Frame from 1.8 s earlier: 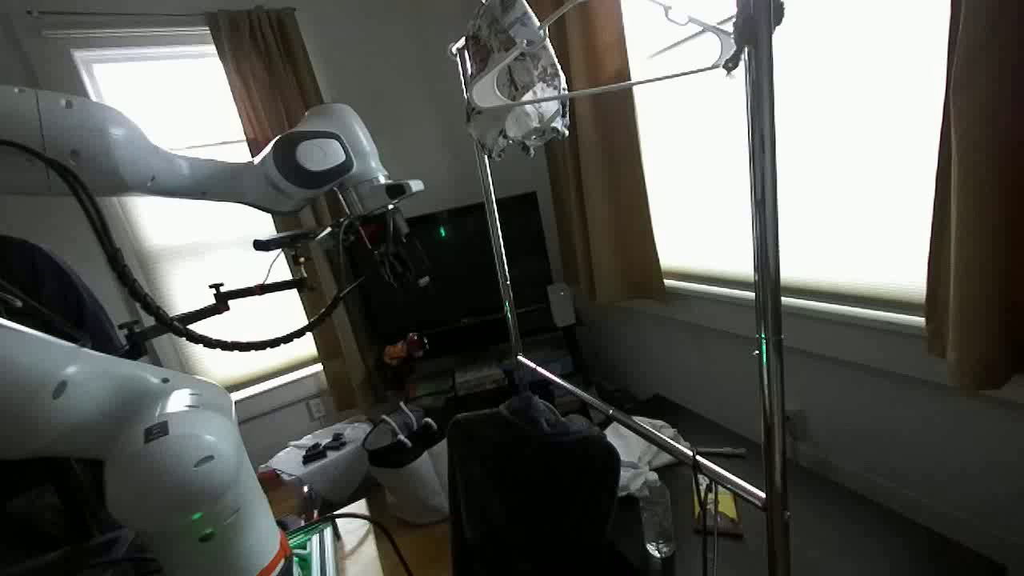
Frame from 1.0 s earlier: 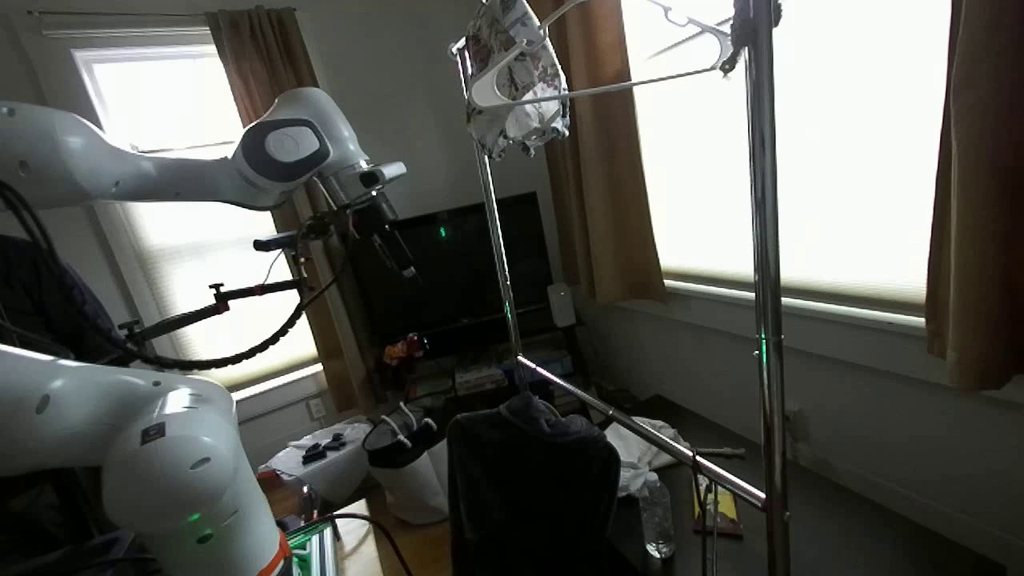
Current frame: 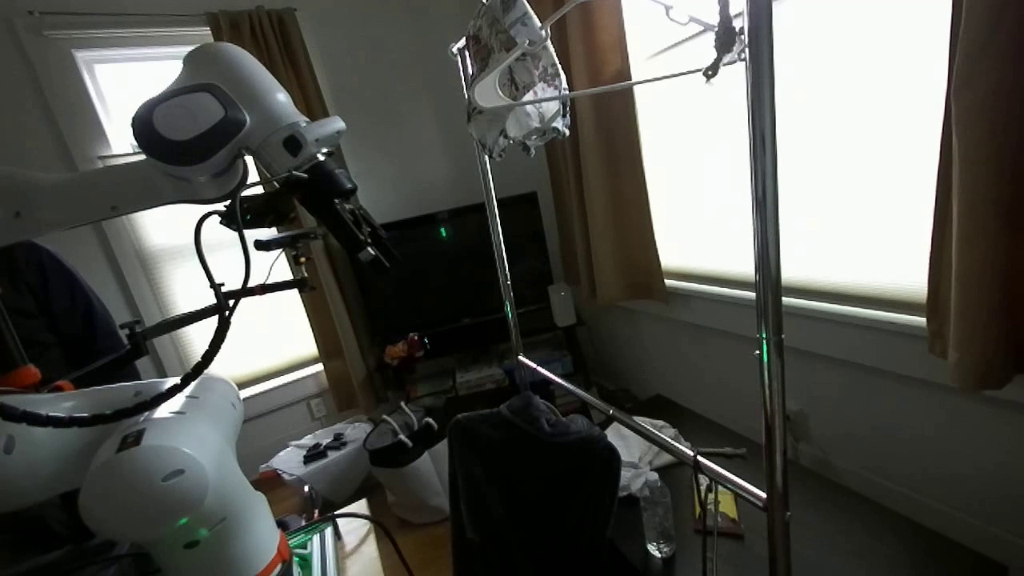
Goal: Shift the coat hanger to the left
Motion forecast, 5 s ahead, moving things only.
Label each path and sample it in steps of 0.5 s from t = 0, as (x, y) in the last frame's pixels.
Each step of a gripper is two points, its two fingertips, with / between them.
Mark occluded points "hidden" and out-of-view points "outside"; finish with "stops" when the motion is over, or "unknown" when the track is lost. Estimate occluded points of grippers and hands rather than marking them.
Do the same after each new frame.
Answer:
white plastic coat hanger: (603, 46) (603, 46) (605, 46) (606, 45) (605, 43) (602, 36) (597, 27) (592, 17) (565, 12) (517, 83) (488, 113)
gripper: (387, 275)/(399, 267) (442, 197)/(439, 197) (518, 114)/(499, 145) (524, 80)/(499, 124) (535, 66)/(513, 111) (542, 66)/(531, 87) (537, 64)/(536, 67) (533, 42)/(532, 44) (511, 0)/(510, 3) (474, 89)/(472, 91) (451, 119)/(449, 121)

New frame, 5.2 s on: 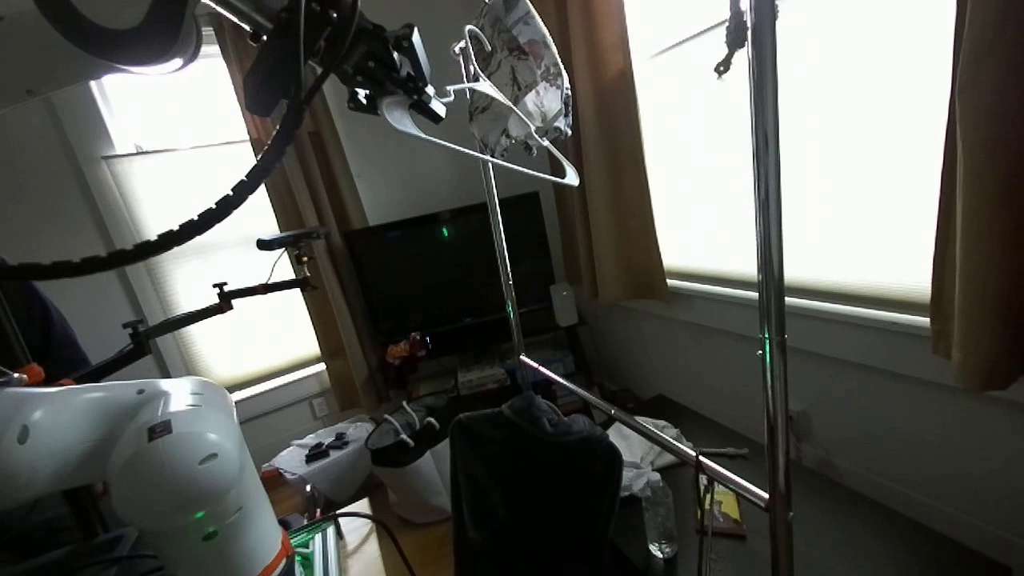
white plastic coat hanger: (480, 115) (467, 112) (442, 157) (408, 156) (400, 159) (403, 175) (406, 198) (409, 221) (404, 232) (396, 237) (391, 220)
gripper: (446, 121)/(443, 124) (432, 106)/(430, 109) (410, 140)/(408, 143) (365, 128)/(363, 130) (371, 137)/(369, 139) (372, 163)/(370, 165) (375, 175)/(374, 176) (368, 184)/(367, 186) (358, 195)/(357, 196) (354, 198)/(353, 199) (345, 177)/(344, 177)

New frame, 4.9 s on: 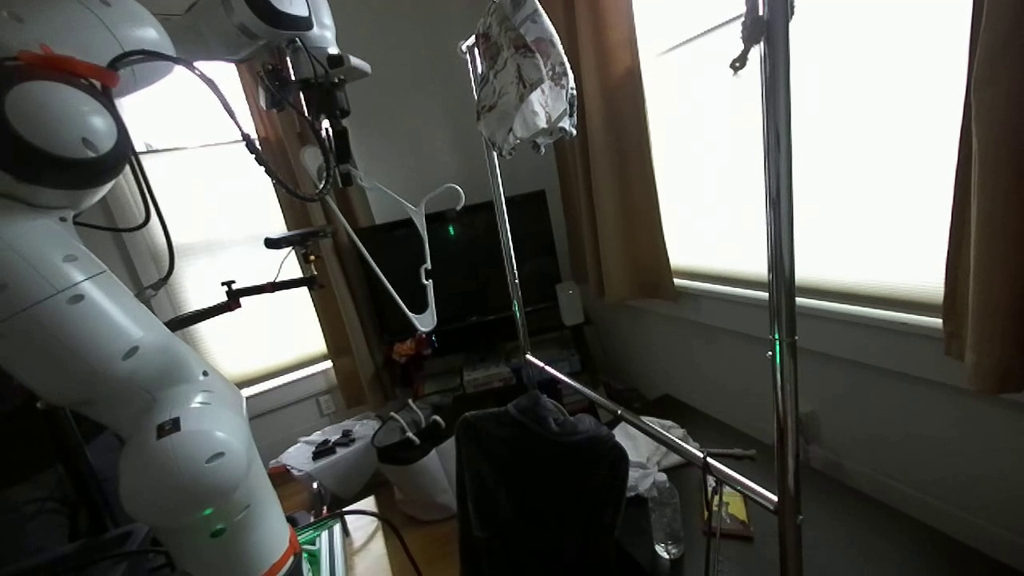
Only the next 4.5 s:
white plastic coat hanger: (389, 234) (396, 186) (416, 162) (417, 133) (417, 104) (424, 84) (444, 83) (464, 85) (484, 97) (498, 104)
gripper: (345, 187)/(345, 187) (359, 146)/(360, 145) (377, 129)/(377, 128) (385, 105)/(384, 104) (387, 78)/(386, 78) (354, 59)/(353, 60) (365, 60)/(364, 61) (428, 87)/(427, 88) (417, 89)/(415, 89) (397, 82)/(386, 87)

